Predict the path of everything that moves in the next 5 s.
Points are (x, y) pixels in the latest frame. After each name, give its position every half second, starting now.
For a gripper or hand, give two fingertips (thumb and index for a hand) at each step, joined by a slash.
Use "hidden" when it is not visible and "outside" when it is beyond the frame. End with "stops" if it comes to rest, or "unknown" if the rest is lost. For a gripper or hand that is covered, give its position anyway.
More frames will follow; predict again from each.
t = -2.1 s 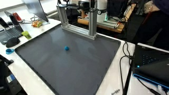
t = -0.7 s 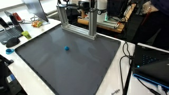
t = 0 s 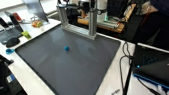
wooden roller: (83, 18) (83, 18) (83, 18) (83, 18) (83, 18) (83, 18) (83, 18) (83, 18) (83, 18) (83, 18) (79, 21)
gripper: outside outside/(87, 1) outside/(87, 1) (78, 1)/(86, 2) (77, 4)/(86, 5) (77, 5)/(86, 7) (78, 5)/(87, 7) (78, 5)/(87, 7) (80, 6)/(85, 7) (80, 6)/(85, 7) (78, 7)/(82, 8)

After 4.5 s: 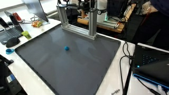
wooden roller: (83, 18) (79, 21) (75, 24) (70, 30) (67, 34) (67, 36) (67, 40) (66, 42) (65, 44) stops
gripper: (80, 6)/(85, 7) (78, 8)/(82, 9) (74, 10)/(78, 12) (67, 15)/(71, 17) (63, 21)/(67, 22) (64, 23)/(68, 24) (64, 28)/(68, 30) (63, 31)/(67, 32) (62, 32)/(66, 34) (61, 33)/(66, 35) (62, 34)/(66, 35)

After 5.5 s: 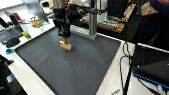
wooden roller: (65, 45) (65, 45) (65, 46) (65, 46) (67, 45) (66, 45) (65, 47) (67, 46) (71, 44) (70, 44) (70, 45)
blue play dough: (66, 49) (66, 49) hidden hidden (66, 49) (66, 49) hidden (67, 48) (70, 45) (69, 46) (68, 47)
gripper: (62, 34)/(66, 35) (61, 34)/(66, 36) (61, 35)/(65, 37) (61, 36)/(65, 37) (62, 34)/(66, 35) (61, 35)/(66, 36) (60, 37)/(64, 38) (62, 35)/(66, 36) (66, 34)/(70, 35) (65, 34)/(69, 35) (64, 35)/(68, 36)

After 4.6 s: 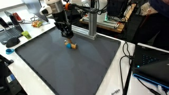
wooden roller: (70, 44) (70, 45) (69, 46) (67, 47) (65, 48) (65, 48) (65, 48) (65, 49) (67, 49) (68, 48) (67, 45)
blue play dough: (69, 46) (68, 47) (67, 48) (66, 50) (65, 51) (65, 51) (65, 51) (65, 51) (67, 52) (69, 52) (69, 52)
gripper: (65, 34)/(69, 36) (64, 35)/(68, 36) (63, 35)/(67, 37) (61, 36)/(66, 37) (60, 37)/(64, 38) (60, 38)/(64, 39) (59, 38)/(64, 40) (60, 37)/(64, 38) (61, 38)/(65, 39) (63, 37)/(68, 38) (62, 34)/(67, 35)

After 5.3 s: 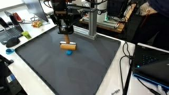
wooden roller: (68, 44) (69, 40) (71, 40) (72, 43) (71, 47) (69, 48) stops
gripper: (62, 31)/(68, 31) (63, 26)/(70, 25) (65, 27)/(72, 26) (66, 31)/(72, 29) (65, 37)/(71, 35) (63, 39)/(69, 36) stops

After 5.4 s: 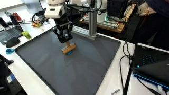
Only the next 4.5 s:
wooden roller: (69, 47) (71, 50) (72, 51) (72, 51) (71, 50) (70, 51) (68, 49) stops
human hand: outside outside (156, 1)/(159, 3) (149, 1)/(153, 5) (152, 1)/(156, 3) outside outside outside outside (158, 1)/(162, 3)
gripper: (64, 40)/(69, 37) (67, 41)/(72, 39) (68, 42)/(72, 40) (67, 42)/(72, 39) (66, 42)/(71, 39) (65, 41)/(71, 39) (61, 39)/(67, 37) (64, 39)/(69, 37) (63, 39)/(68, 36) (64, 39)/(69, 36)

